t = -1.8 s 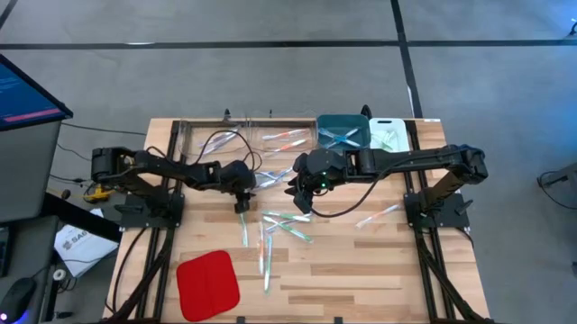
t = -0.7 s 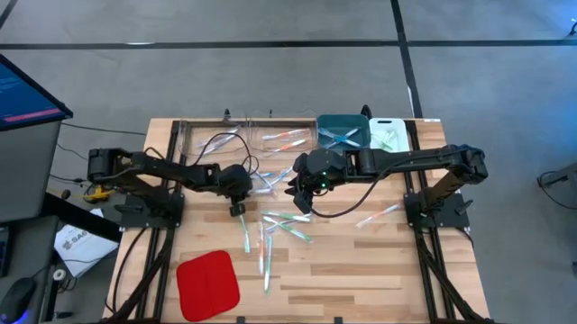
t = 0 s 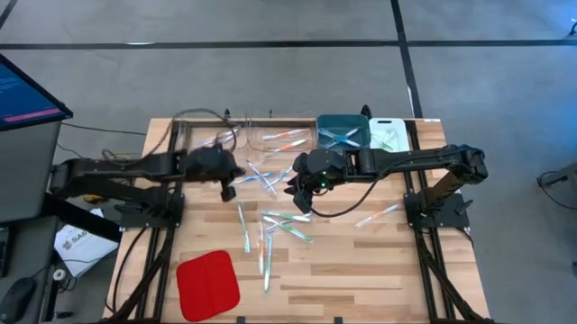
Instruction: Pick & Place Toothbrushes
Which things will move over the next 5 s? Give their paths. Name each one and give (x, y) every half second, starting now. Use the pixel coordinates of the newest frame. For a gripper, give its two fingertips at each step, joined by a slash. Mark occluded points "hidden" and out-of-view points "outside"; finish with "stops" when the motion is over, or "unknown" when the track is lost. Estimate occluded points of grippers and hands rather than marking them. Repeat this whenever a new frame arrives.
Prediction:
purple wrapped toothbrush: (216, 158) (230, 132) (222, 127) (219, 136) (219, 138) (219, 142) stops
robot's left gripper: (245, 171)/(245, 171) (235, 128)/(236, 128) (222, 133)/(222, 133) (216, 143)/(216, 144) (220, 144)/(220, 144) (213, 136)/(217, 141) (217, 124)/(225, 131) (247, 139)/(251, 146) (255, 168)/(256, 174) (239, 213)/(239, 219) (223, 237)/(223, 242)
robot's right gripper: (285, 191)/(287, 184) (284, 189)/(287, 182) (294, 189)/(296, 181) (294, 183)/(296, 176) (308, 172)/(311, 166) (307, 171)/(311, 165) (306, 159)/(310, 154) (305, 143)/(308, 139) (305, 137)/(307, 133) (299, 165)/(300, 162) (288, 220)/(290, 214)

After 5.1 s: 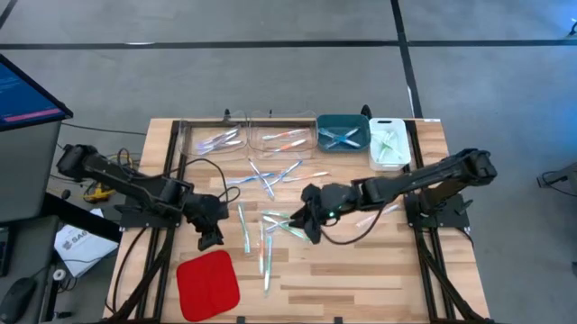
green wrapped toothbrush: (287, 216) (287, 216) (287, 216) (287, 216) (287, 216) (287, 216) (286, 216) (286, 214) (285, 211) (283, 207) (283, 204)
robot's left gripper: (221, 239)/(222, 244) (233, 236)/(234, 241) (251, 201)/(250, 205) (250, 205)/(249, 209) stops
robot's right gripper: (289, 225)/(291, 218) (285, 228)/(287, 222) (286, 201)/(288, 197) (286, 216)/(291, 210) (277, 225)/(286, 225) (302, 239)/(307, 237) (307, 227)/(307, 227) (309, 223)/(309, 223) (310, 227)/(310, 227) (305, 209)/(305, 209) (305, 203)/(305, 203)

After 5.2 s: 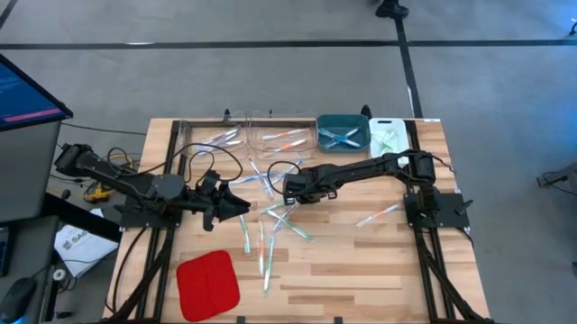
green wrapped toothbrush: (283, 203) (282, 203) (281, 203) (281, 203) (281, 203) (281, 203) (283, 206) (286, 208) (320, 178) (363, 140) (383, 129)
green wrapped toothbrush: (290, 226) (290, 226) (290, 226) (290, 226) (290, 226) (291, 226) (302, 231) (316, 237) stops
purple wrapped toothbrush: (286, 216) (286, 216) (286, 216) (286, 216) (286, 216) (288, 216) (295, 217) (303, 218) stops
robot's right gripper: (304, 198)/(304, 198) (290, 192)/(290, 192) (288, 201)/(291, 199) (284, 204)/(291, 204) (282, 199)/(292, 205) (281, 202)/(291, 209) (286, 200)/(288, 201) (289, 205)/(289, 205) (297, 194)/(297, 194) (356, 145)/(356, 145) (395, 147)/(395, 147)

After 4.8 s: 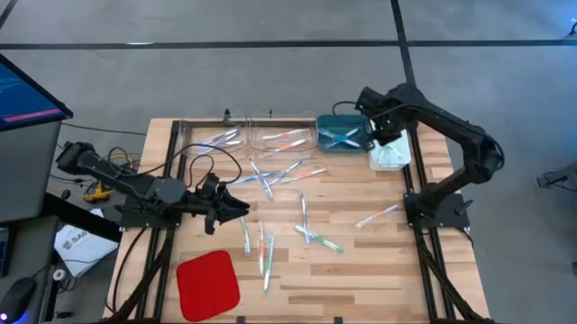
green wrapped toothbrush: (382, 126) (383, 134) (384, 141) stops
robot's left gripper: (250, 206)/(249, 211) (251, 197)/(251, 202) (252, 197)/(251, 201) (252, 198)/(251, 202) (252, 198)/(251, 202) (252, 198)/(251, 202) (252, 199)/(251, 203) (251, 203)/(251, 207) (250, 209)/(249, 213) (251, 207)/(250, 210) (259, 202)/(259, 204)
robot's right gripper: (383, 142)/(383, 142) (393, 136)/(393, 136) (388, 139)/(388, 139) (390, 143)/(390, 143) (390, 144)/(391, 144) (391, 145)/(397, 140) (381, 134)/(391, 124) (350, 111)/(362, 101) (310, 147)/(318, 135) (308, 197)/(312, 181) (323, 247)/(325, 230)

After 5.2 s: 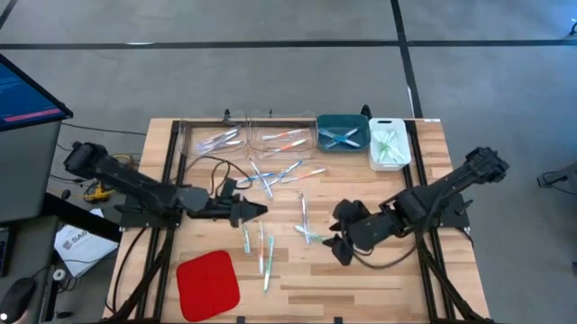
green wrapped toothbrush: (244, 228) (244, 228) (244, 228) (244, 228) (244, 228) (244, 228) (244, 228) (244, 228) (242, 230) (249, 228) (262, 216)
robot's left gripper: (267, 209)/(268, 211) (279, 237)/(277, 242) (256, 227)/(258, 228) (245, 227)/(249, 228) (247, 225)/(251, 226) (234, 222)/(240, 223) (235, 220)/(248, 221) (234, 224)/(244, 225) (241, 223)/(242, 223) (251, 219)/(252, 219) (265, 208)/(265, 208)
robot's right gripper: (323, 242)/(329, 229) (310, 235)/(317, 225) (310, 235)/(316, 225) (306, 232)/(313, 222) (306, 231)/(313, 222) (302, 231)/(310, 222) (301, 231)/(308, 222) (300, 231)/(308, 221) (300, 232)/(307, 222) (292, 235)/(297, 226) (285, 232)/(287, 224)

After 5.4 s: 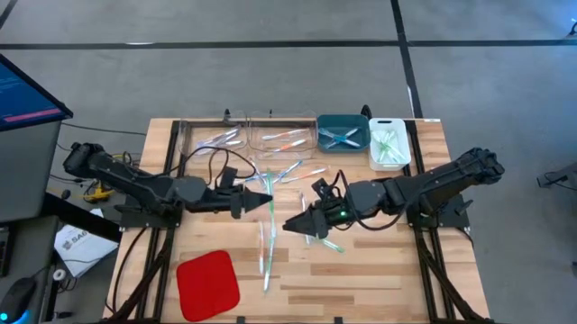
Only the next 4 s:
green wrapped toothbrush: (271, 206) (271, 201) (272, 194) (274, 184) (275, 178) (275, 172) (278, 169) (282, 169) (286, 168)
robot's left gripper: (272, 197)/(272, 198) (271, 200)/(271, 200) (273, 181)/(273, 181) (275, 172)/(275, 172) (275, 167)/(275, 167) (275, 161)/(275, 161) (277, 161)/(277, 160) (286, 161)/(286, 161) (286, 163)/(286, 163)
robot's right gripper: (284, 227)/(286, 223) (281, 216)/(284, 210) (278, 203)/(282, 197) (277, 193)/(281, 188) (276, 179)/(281, 175) (275, 175)/(280, 171) (275, 174)/(280, 171) (276, 173)/(281, 170) (279, 180)/(279, 180)

